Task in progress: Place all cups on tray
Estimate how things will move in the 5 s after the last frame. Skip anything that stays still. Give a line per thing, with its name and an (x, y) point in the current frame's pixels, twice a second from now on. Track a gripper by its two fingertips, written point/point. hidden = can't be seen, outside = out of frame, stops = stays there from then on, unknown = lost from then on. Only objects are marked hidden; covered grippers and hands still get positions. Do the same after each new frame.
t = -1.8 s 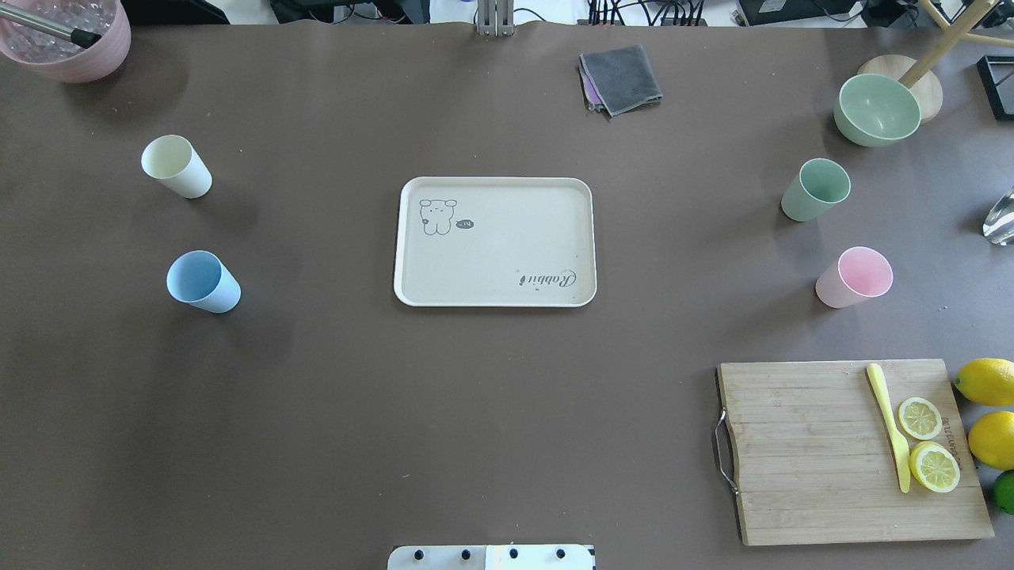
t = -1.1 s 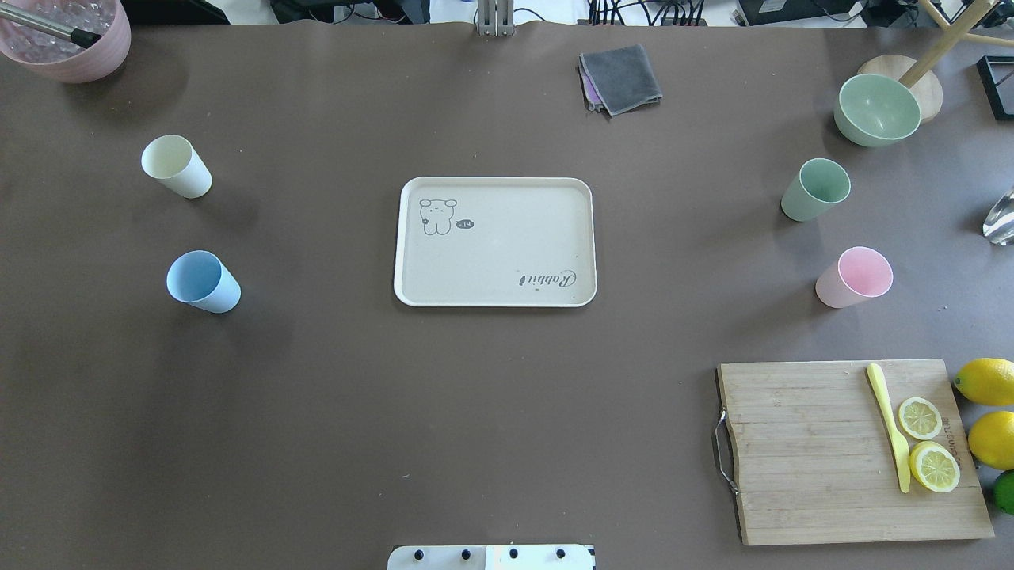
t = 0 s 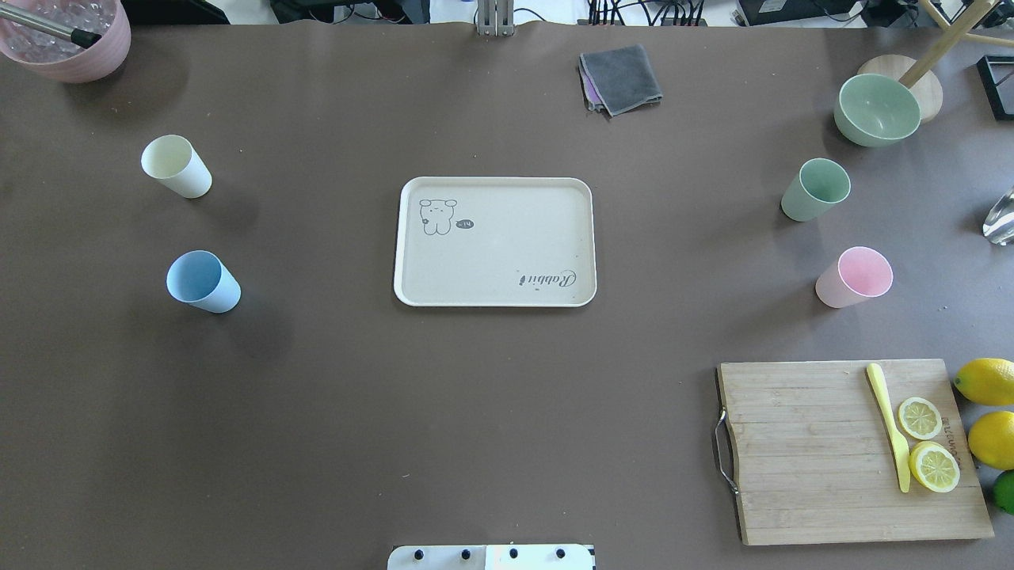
cream cup: (176, 166) (176, 166) (176, 166) (176, 166) (176, 166) (176, 166) (180, 167) (209, 163) (278, 160) (404, 190) (423, 199)
robot's left gripper: outside outside (23, 108)/(76, 123) (108, 107)/(159, 116) (134, 130)/(181, 142) (134, 138)/(180, 150) (149, 157)/(178, 165) (187, 157)/(188, 157) (274, 159)/(275, 159) (385, 190)/(387, 190) (400, 196)/(409, 196)
robot's right gripper: outside outside (947, 150)/(1009, 147) (901, 157)/(962, 155) (898, 159)/(959, 157) stops

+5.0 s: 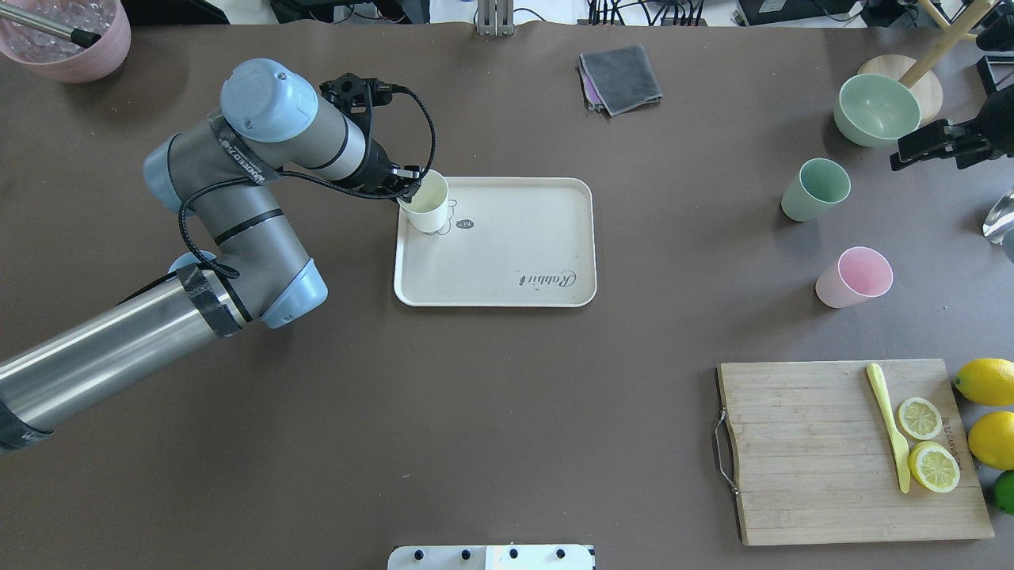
pink cup: (856, 277) (856, 277) (856, 277) (856, 277) (854, 275) (804, 253) (712, 224) (603, 234) (572, 253) (572, 258) (572, 261)
robot's left gripper: (401, 196)/(408, 196) (368, 175)/(420, 174) (261, 111)/(317, 112) (182, 81)/(238, 87) (173, 82)/(228, 88) (153, 72)/(209, 79) (90, 68)/(144, 81) (66, 89)/(118, 103) (64, 91)/(117, 105) (65, 91)/(117, 105) (59, 117)/(114, 127)
robot's right gripper: (895, 164)/(956, 162) (892, 164)/(954, 163) (887, 213)/(949, 211) (873, 265)/(932, 257) (871, 274)/(900, 270) (848, 247)/(850, 247) (737, 220)/(740, 221) (626, 234)/(628, 234) (594, 252)/(597, 253) (572, 251)/(603, 258) (581, 200)/(642, 216)

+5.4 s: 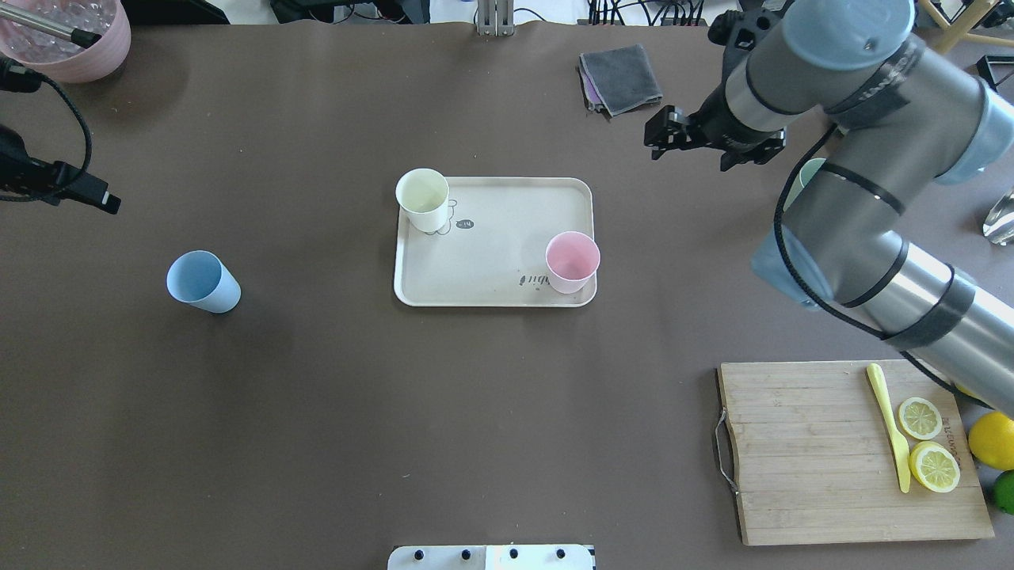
blue cup: (203, 282) (203, 282) (203, 282) (219, 279) (287, 261) (379, 248) (431, 254) (447, 254) stops
robot's left gripper: (62, 193)/(116, 202) (121, 256)/(174, 262) (145, 275)/(190, 281) (191, 282)/(194, 283) (255, 245)/(257, 245) (353, 247)/(355, 247) (419, 254)/(420, 254) (416, 253)/(433, 253) (340, 207)/(396, 208) (240, 165)/(294, 173) (223, 165)/(277, 174)
robot's right gripper: (653, 155)/(715, 166) (790, 125)/(854, 123) (843, 133)/(906, 127) (855, 140)/(916, 133) (876, 161)/(930, 154) (883, 163)/(935, 155) (873, 148)/(926, 142) (869, 144)/(923, 140) (851, 144)/(905, 142) (827, 176)/(882, 172) (819, 194)/(847, 193)

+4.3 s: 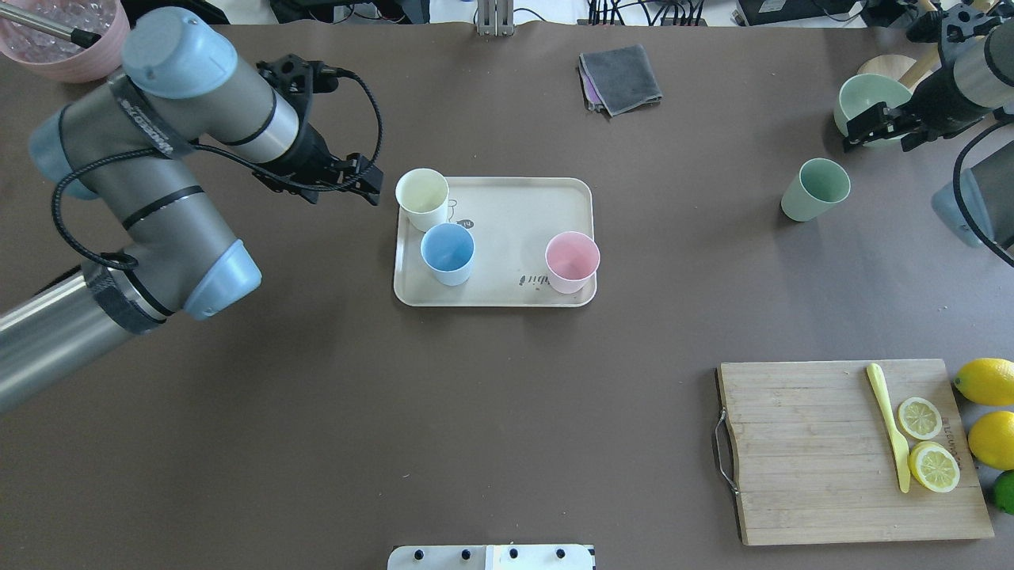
green cup: (816, 190) (805, 186) (793, 181) (750, 174) (619, 175) (562, 199) (553, 206) stops
robot's left gripper: (272, 176)/(327, 182) (226, 164)/(280, 173) (223, 165)/(277, 175) (207, 165)/(262, 175) (64, 112)/(120, 129) (27, 102)/(83, 123) (26, 104)/(82, 125) (30, 107)/(85, 127) (26, 109)/(81, 128) outside/(10, 102) outside
robot's right gripper: (837, 160)/(892, 158) (817, 192)/(862, 189) (817, 188)/(824, 188) (723, 173)/(725, 173) (594, 192)/(596, 193) (559, 210)/(575, 214) (547, 195)/(592, 205) (554, 172)/(611, 185) (621, 158)/(680, 168) (767, 148)/(827, 149) (956, 149)/outside

